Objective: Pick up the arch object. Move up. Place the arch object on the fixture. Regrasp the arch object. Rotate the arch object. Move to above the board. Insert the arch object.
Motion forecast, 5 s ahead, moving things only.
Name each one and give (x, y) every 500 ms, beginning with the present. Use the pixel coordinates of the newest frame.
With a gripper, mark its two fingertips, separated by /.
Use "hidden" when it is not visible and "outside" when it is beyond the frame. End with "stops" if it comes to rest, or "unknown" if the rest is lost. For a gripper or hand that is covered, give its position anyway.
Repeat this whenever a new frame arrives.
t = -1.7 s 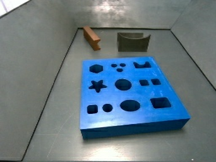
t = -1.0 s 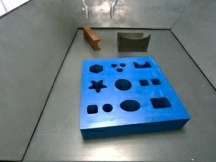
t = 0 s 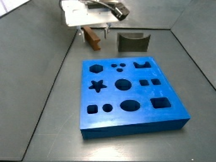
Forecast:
brown arch block: (92, 38) (91, 39) (90, 39) (89, 36) (88, 33) (87, 28) (87, 21) (86, 11) (87, 3) (92, 1) (102, 0)
gripper: (105, 40)/(86, 43) (99, 45)/(88, 47) (96, 46)/(88, 47) (95, 46)/(86, 48) (93, 43)/(85, 45) (93, 35)/(85, 36) (94, 27)/(85, 29) (93, 17)/(83, 19) (92, 6)/(82, 7) (100, 2)/(89, 3) (109, 2)/(98, 3)

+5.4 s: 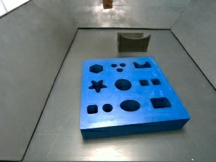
brown arch block: (107, 1) (117, 2) (128, 2) (134, 5) (135, 9) (135, 17) (134, 26) (134, 30) stops
gripper: (115, 2)/(104, 3) (124, 5)/(113, 7) (137, 7)/(126, 8) (145, 8)/(134, 8) (145, 7)/(133, 7) (143, 17)/(132, 16) (140, 33)/(131, 33) (149, 25)/(126, 24) (153, 5)/(128, 4) outside outside

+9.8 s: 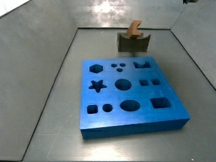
brown arch block: (134, 30) (134, 30) (134, 30) (134, 30) (135, 30) (128, 16) (121, 6) (112, 1) (103, 0) (98, 1) (98, 2)
gripper: outside outside (149, 11)/(126, 11) (148, 26)/(126, 26) (141, 33)/(131, 33) (134, 18)/(124, 18) (127, 0)/(117, 0) outside outside outside outside

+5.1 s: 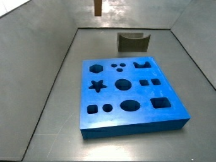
brown arch block: (98, 3) (97, 6) (97, 9) (97, 20) (98, 29) stops
gripper: outside outside outside (102, 11)/(92, 11) (102, 22)/(93, 22) (109, 14)/(87, 14) (109, 1)/(85, 1) (108, 4)/(87, 2) (105, 5)/(89, 1) (102, 6)/(92, 0) (98, 7)/outside

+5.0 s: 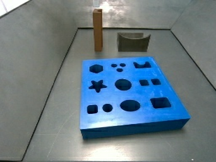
brown arch block: (98, 30) (98, 30) (98, 30) (99, 27) (100, 16) (101, 7) (101, 2) (102, 1) (105, 3) (110, 6) (109, 7)
gripper: (98, 7)/outside (96, 12)/(97, 5) (96, 25)/(97, 18) (98, 22)/(98, 19) (99, 9)/(100, 6) outside outside outside outside outside outside

